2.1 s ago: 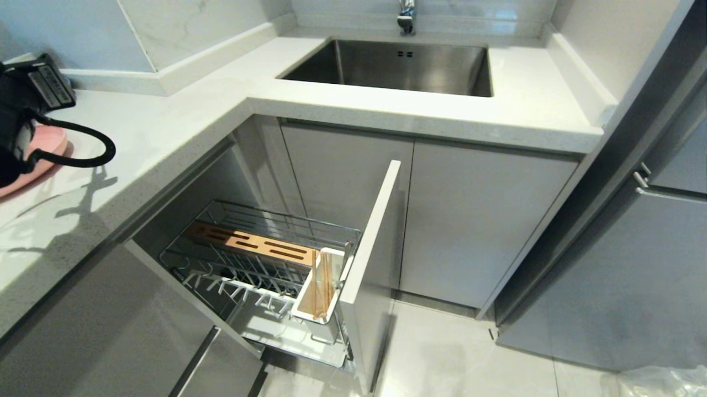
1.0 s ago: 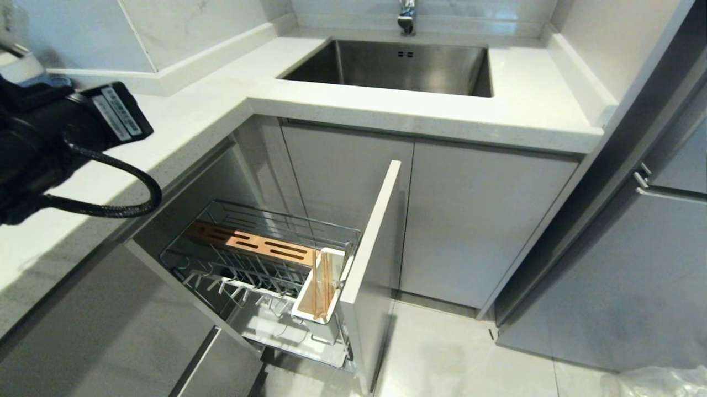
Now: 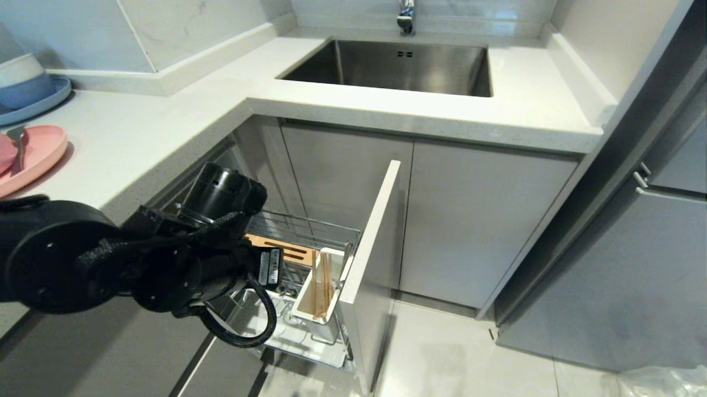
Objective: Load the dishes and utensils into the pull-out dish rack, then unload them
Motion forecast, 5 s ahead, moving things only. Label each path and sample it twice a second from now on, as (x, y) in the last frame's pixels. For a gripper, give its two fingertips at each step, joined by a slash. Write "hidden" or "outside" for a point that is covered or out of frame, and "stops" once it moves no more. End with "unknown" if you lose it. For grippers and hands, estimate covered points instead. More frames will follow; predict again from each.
robot's left gripper: (259, 260)/(260, 261) (284, 261)/(285, 261) (280, 265)/(300, 262) (277, 268)/(318, 261) (275, 271)/(322, 264) (276, 266)/(324, 255) (278, 266)/(326, 254) (278, 267)/(325, 254) (280, 268)/(324, 257) (301, 262)/(304, 261) (300, 258)/(303, 257)

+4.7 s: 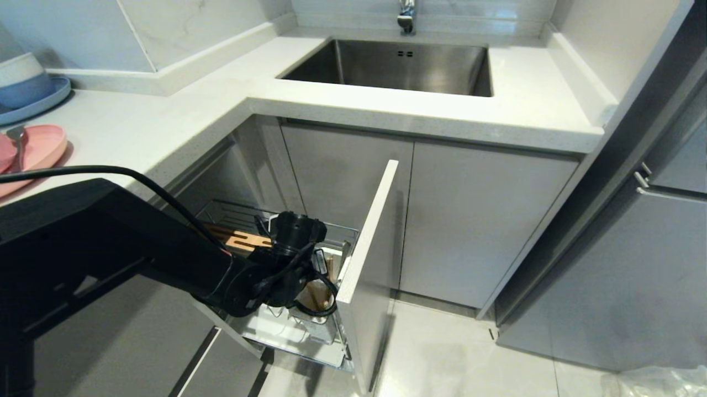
wooden chopstick: (315, 285) (312, 278) (304, 259) (289, 233) (215, 168) (67, 67) hidden hidden hidden (2, 94) (3, 93)
robot's left gripper: (300, 262)/(304, 261) (299, 250)/(302, 249) (283, 214)/(287, 212) (251, 174)/(256, 173) (189, 118)/(194, 116) outside outside stops

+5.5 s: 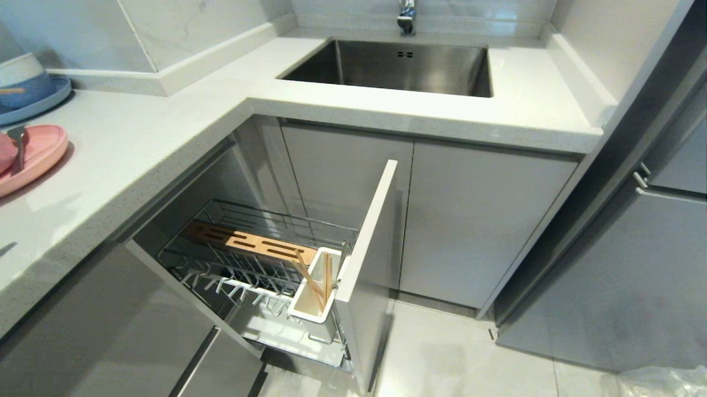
wooden chopstick: (3, 92) (19, 144) (25, 150) (19, 144) (25, 147) (28, 150) (25, 146) (25, 142) (31, 143) (35, 144) (40, 163)
pink plate: (11, 161) (12, 158) (12, 153) (11, 153) (11, 153) (11, 153) (11, 153) (11, 153) (11, 153) (11, 153) (8, 146)
pink bowl: (2, 153) (3, 145) (5, 131) (6, 133) (6, 133) (6, 133) (6, 133) (6, 133) (6, 133) (6, 133) (4, 125)
metal fork: (19, 149) (26, 145) (40, 136) (43, 136) (43, 136) (43, 136) (43, 136) (43, 136) (43, 136) (43, 135) (30, 129)

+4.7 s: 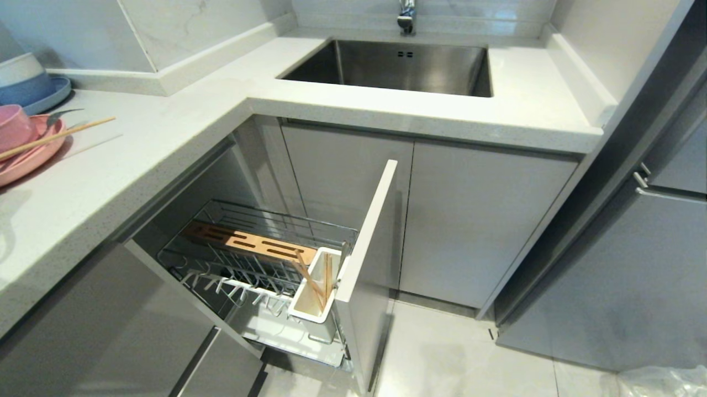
wooden chopstick: (35, 144) (44, 179) (33, 191) hidden hidden hidden hidden hidden hidden hidden hidden
pink plate: (11, 152) (5, 141) (2, 136) (14, 157) (21, 161) stops
pink bowl: (6, 131) (2, 120) (2, 112) (6, 153) stops
metal fork: (42, 133) (20, 125) hidden hidden hidden hidden hidden hidden hidden hidden hidden

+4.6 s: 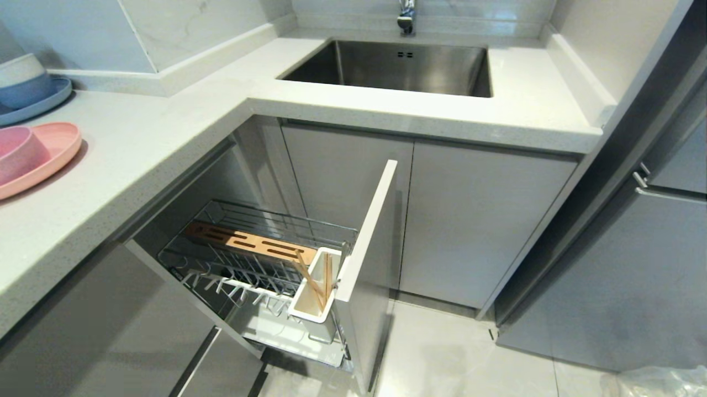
robot's left gripper: outside (25, 339)/(26, 338) (141, 272)/(143, 271) (226, 286)/(228, 285) (267, 296)/(268, 295) (259, 290)/(291, 277) (263, 284)/(306, 264) (267, 282)/(312, 260) (278, 279)/(304, 266) (289, 274)/(291, 273) (286, 258)/(287, 257)

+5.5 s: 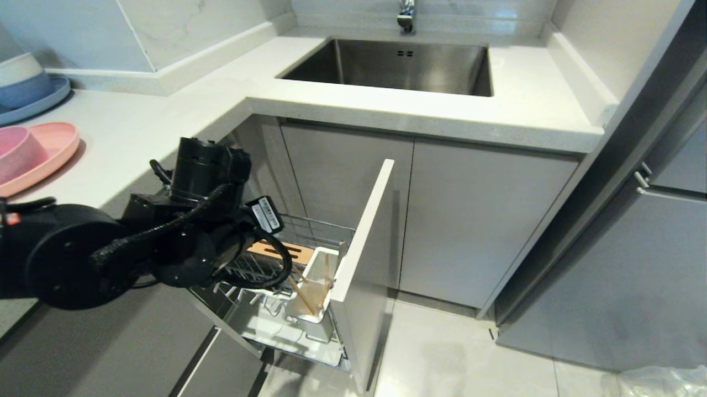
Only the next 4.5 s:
wooden chopstick: (291, 272) (253, 237) (201, 205) hidden hidden hidden hidden (16, 83) (39, 109) (41, 124)
robot's left gripper: (253, 218)/(255, 217) (209, 193)/(212, 192) (144, 157)/(146, 156) outside outside outside outside outside outside outside

